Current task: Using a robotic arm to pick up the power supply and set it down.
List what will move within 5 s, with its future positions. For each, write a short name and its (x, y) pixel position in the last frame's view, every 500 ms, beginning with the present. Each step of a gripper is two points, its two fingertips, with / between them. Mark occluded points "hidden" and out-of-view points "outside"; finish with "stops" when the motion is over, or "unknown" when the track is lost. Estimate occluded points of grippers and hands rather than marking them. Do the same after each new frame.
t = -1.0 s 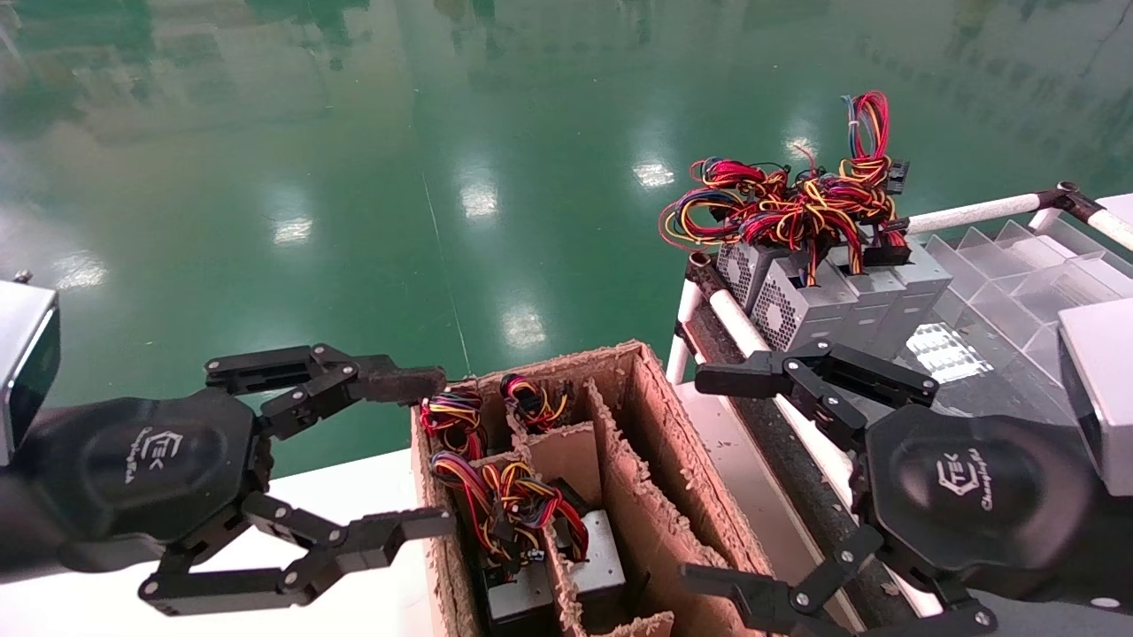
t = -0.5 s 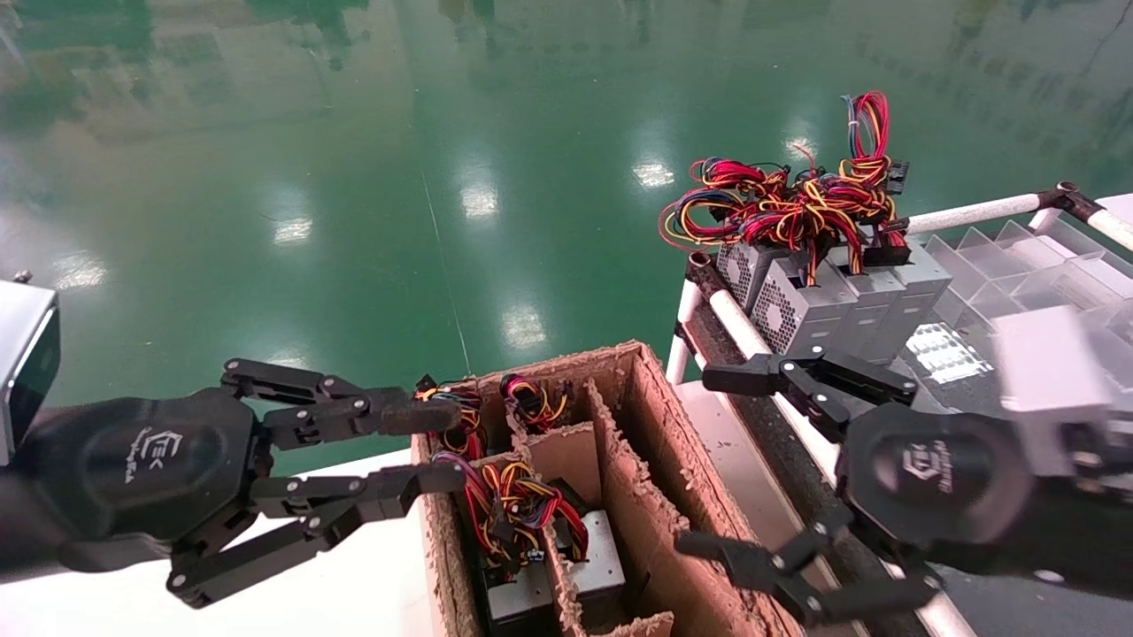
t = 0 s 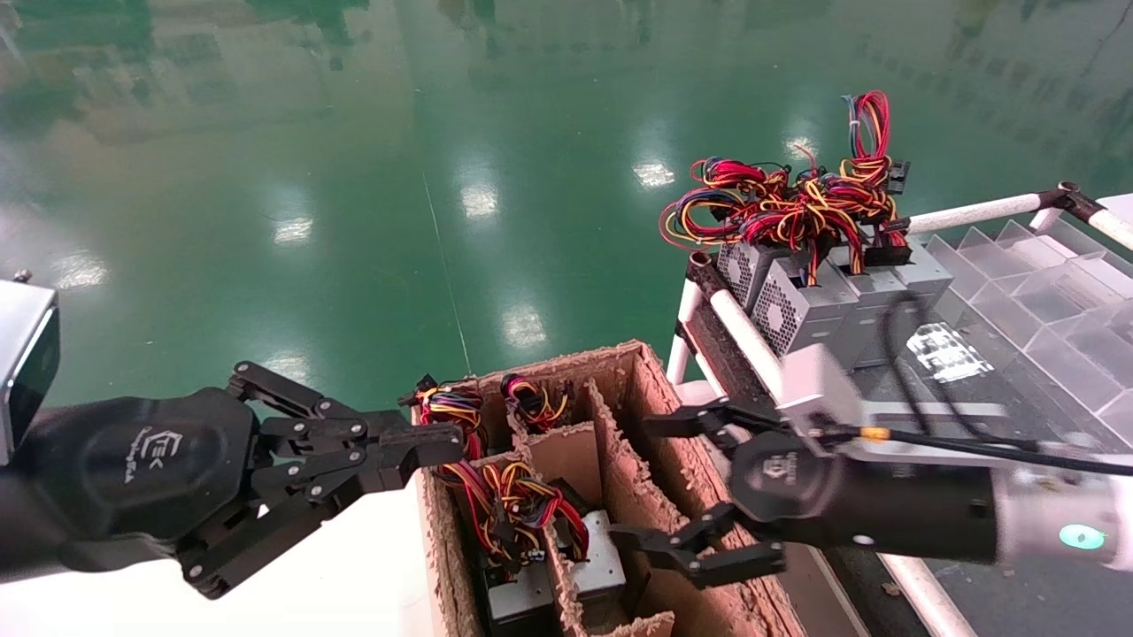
grey power supply with cables: (577, 549) (577, 549) (577, 549) (577, 549) (578, 549) (582, 526) (591, 471) (600, 416) (747, 392) (929, 376) (972, 399)
robot's left gripper: (464, 454)/(464, 434) (465, 449)/(464, 439) (464, 455)/(464, 433) (458, 487)/(457, 406) (439, 531)/(440, 375) (426, 551)/(429, 364) stops
robot's right gripper: (622, 535)/(645, 446) (563, 547)/(589, 469) (527, 557)/(554, 480) (519, 550)/(541, 487) (521, 528)/(533, 496) (527, 496)/(534, 480) (533, 457)/(539, 442) (580, 341)/(586, 324) (756, 182)/(764, 166) (986, 195)/(997, 181) (1002, 301)/(1011, 289)

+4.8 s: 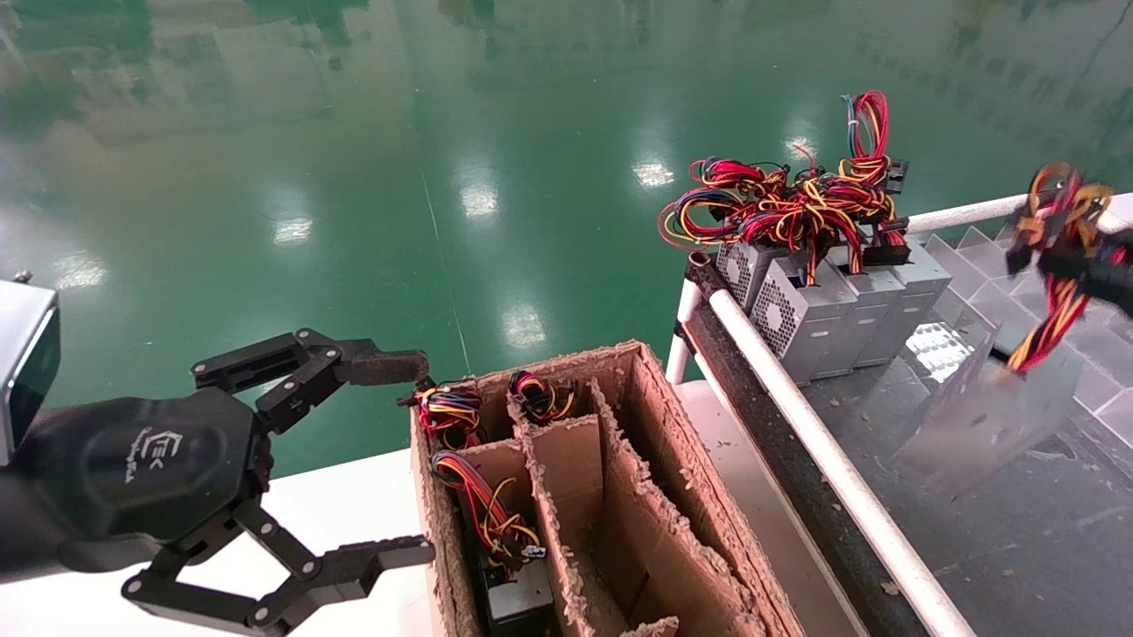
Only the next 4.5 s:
grey power supply with cables: (997, 393) (935, 409) (870, 385) (850, 370) (843, 366) (837, 363) (831, 364) stops
robot's right gripper: (1021, 265)/(1031, 252) (949, 316)/(957, 304) (863, 293)/(871, 283) (822, 268)/(830, 259) (814, 251)/(822, 242) (816, 259)/(825, 248) (820, 265)/(841, 240) (840, 214)/(880, 166) (827, 240)/(871, 173) (790, 297)/(827, 215)

